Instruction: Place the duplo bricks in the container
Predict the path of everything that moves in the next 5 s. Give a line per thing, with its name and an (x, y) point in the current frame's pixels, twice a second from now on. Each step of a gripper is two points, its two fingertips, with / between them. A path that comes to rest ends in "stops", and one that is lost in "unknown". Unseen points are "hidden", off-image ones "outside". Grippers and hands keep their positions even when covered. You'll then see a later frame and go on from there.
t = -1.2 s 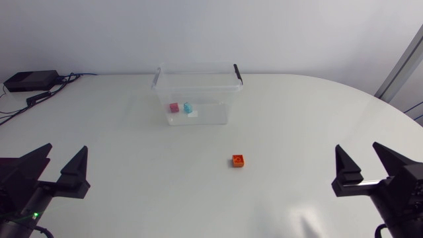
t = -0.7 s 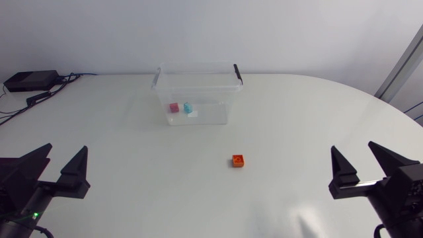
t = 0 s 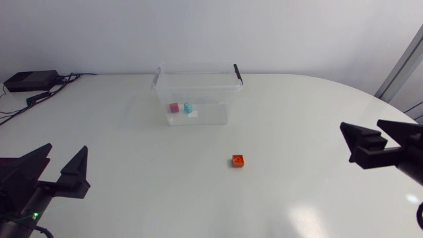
orange duplo brick: (238, 161) (238, 161) (238, 161) (238, 161) (238, 161) (238, 161) (241, 143) (238, 75) (233, 64) (217, 102) (206, 112)
robot's right gripper: (334, 129)/(372, 126) (278, 135)/(310, 136) (240, 151)/(268, 148) (222, 171)/(249, 166) (229, 159)/(253, 156) (230, 164)/(238, 162) (236, 154)/(244, 152) (228, 65)/(238, 64) (221, 69)/(230, 68) (212, 78)/(230, 76) (225, 80)/(251, 76)

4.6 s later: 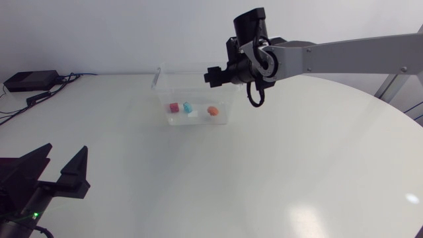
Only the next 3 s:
orange duplo brick: (213, 111) (204, 113) (195, 114) (192, 115) stops
robot's right gripper: (212, 81)/(232, 78) (233, 69)/(261, 66) (295, 56)/(330, 57) (348, 69)/(393, 74) (409, 87)/outside (392, 118)/outside (347, 138)/(388, 140)

